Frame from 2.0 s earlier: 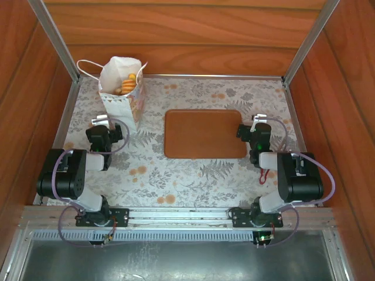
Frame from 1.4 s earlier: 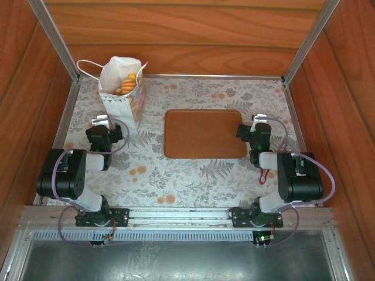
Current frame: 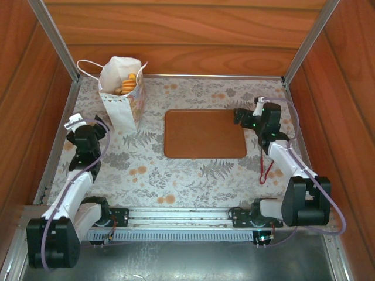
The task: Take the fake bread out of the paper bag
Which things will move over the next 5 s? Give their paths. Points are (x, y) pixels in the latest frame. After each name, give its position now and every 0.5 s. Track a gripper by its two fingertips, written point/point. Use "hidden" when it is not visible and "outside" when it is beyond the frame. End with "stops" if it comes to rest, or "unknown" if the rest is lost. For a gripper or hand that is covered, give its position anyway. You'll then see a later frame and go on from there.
printed paper bag: (122, 95) (122, 95) (122, 95) (122, 95) (122, 95) (122, 95) (122, 95) (122, 95) (121, 94) (120, 98) (120, 108)
long ridged bread: (128, 88) (128, 88) (128, 88) (128, 88) (128, 88) (128, 88) (128, 88) (128, 88) (128, 89) (129, 98) (132, 107)
yellow-orange croissant: (132, 79) (132, 79) (132, 79) (132, 79) (132, 79) (132, 79) (132, 79) (132, 79) (134, 80) (131, 87) (128, 96)
robot's left gripper: (76, 128)/(96, 116) (67, 105)/(85, 91) (81, 80)/(94, 67) (85, 71)/(92, 61) (81, 68)/(85, 61) (84, 60)/(84, 60) (87, 59)/(88, 57) (89, 61)/(90, 58) (90, 58)/(91, 58) (101, 58)/(101, 58) (106, 70)/(106, 70)
robot's right gripper: (234, 110)/(252, 114) (208, 128)/(218, 132) (184, 127)/(193, 130) (157, 107)/(167, 109) (143, 103)/(154, 105) (138, 95)/(149, 98) (133, 90)/(144, 95) (132, 88)/(143, 94) (130, 89)/(141, 95) (134, 100)/(143, 105) (138, 111)/(146, 118)

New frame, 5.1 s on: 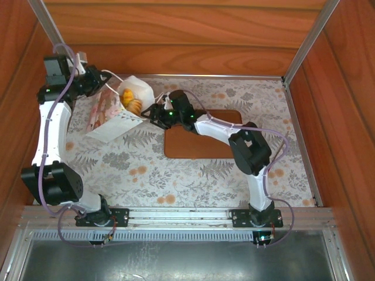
printed paper bag: (120, 109) (129, 114) (129, 115) (129, 117) stops
long ridged bread: (132, 109) (142, 117) (141, 119) (141, 123) (141, 127) stops
yellow-orange croissant: (128, 98) (141, 104) (141, 105) (142, 109) (143, 113) stops
tan bread roll: (120, 101) (133, 107) (131, 108) hidden hidden hidden hidden hidden hidden hidden hidden
robot's left gripper: (111, 75)/(111, 75) (122, 83)/(122, 83) (118, 81)/(118, 81) (117, 83)/(117, 83) (125, 92)/(125, 92) (130, 94)/(130, 94) (132, 101)/(132, 101) (138, 101)/(138, 101) stops
robot's right gripper: (141, 115)/(150, 122) (152, 126)/(163, 133) (157, 133)/(171, 143) (166, 142)/(183, 151) (186, 137)/(203, 145) (200, 133)/(216, 142) (238, 133)/(257, 143) (258, 148)/(275, 160) (261, 150)/(277, 164) (258, 149)/(272, 162) (256, 144)/(271, 155)

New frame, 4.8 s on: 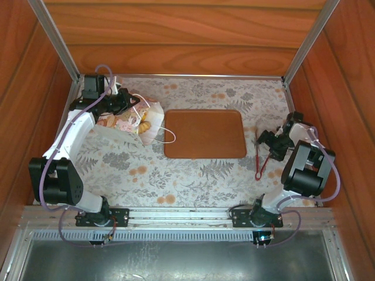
red-handled metal tongs: (264, 151) (264, 151) (263, 150) (261, 147) (261, 137) (262, 131) (263, 129) (265, 123) (232, 126) (199, 129) (182, 131)
robot's right gripper: (255, 144)/(269, 156) (253, 150)/(270, 159) (252, 156)/(266, 163) (254, 155)/(265, 158) (254, 141)/(267, 144) (254, 139)/(268, 142) (256, 139)/(266, 141) (262, 127)/(270, 130) (253, 116)/(261, 120) (199, 134)/(205, 135) (184, 139)/(190, 134)

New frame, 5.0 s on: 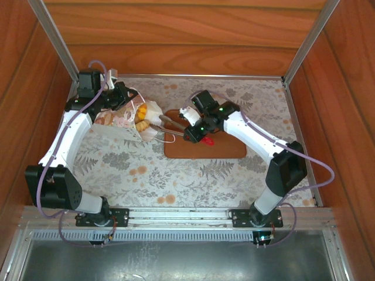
red-handled metal tongs: (182, 131) (174, 128) (169, 126) (173, 128) (186, 133) (199, 136) (227, 150) (231, 151) (228, 141) (227, 138) (235, 135)
long ridged bread: (139, 126) (139, 126) (139, 126) (142, 127) (151, 129) (158, 124) (202, 129) (211, 133) (211, 133) (212, 133) (222, 130)
robot's right gripper: (184, 139)/(190, 134) (179, 134)/(182, 125) (177, 132)/(178, 123) (179, 132)/(180, 128) (188, 140)/(190, 136) (202, 144)/(205, 140) (225, 156)/(231, 156) (229, 155)/(238, 157) (230, 146)/(241, 144) (226, 145)/(235, 141) (236, 142)/(244, 139)

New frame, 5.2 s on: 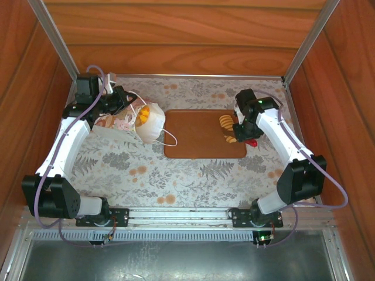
red-handled metal tongs: (240, 134) (241, 133) (242, 133) (242, 131) (242, 129) (240, 126) (227, 123) (204, 124) (183, 126) (192, 142) (200, 157)
robot's right gripper: (240, 140)/(248, 138) (241, 138)/(250, 137) (241, 137)/(251, 137) (241, 136)/(251, 135) (242, 134)/(252, 134) (244, 131)/(254, 131) (229, 126)/(237, 127) (201, 134)/(208, 133) (186, 132)/(193, 131) (206, 142)/(214, 140) (209, 163)/(217, 162)

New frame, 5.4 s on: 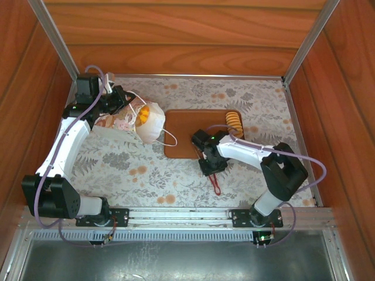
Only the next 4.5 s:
red-handled metal tongs: (207, 169) (207, 169) (207, 165) (207, 147) (195, 139) (183, 135) (171, 132) (160, 129) (163, 128) (169, 133)
yellow-orange croissant: (142, 116) (142, 116) (142, 116) (142, 116) (142, 116) (142, 116) (141, 116) (141, 115) (142, 119) (142, 127)
robot's right gripper: (207, 174)/(215, 172) (206, 177)/(216, 174) (205, 177)/(215, 174) (204, 156)/(213, 154) (198, 147)/(206, 146) (172, 144)/(179, 143) (160, 138)/(166, 137) (158, 138)/(163, 137) (165, 138)/(169, 137) (171, 144)/(177, 142)

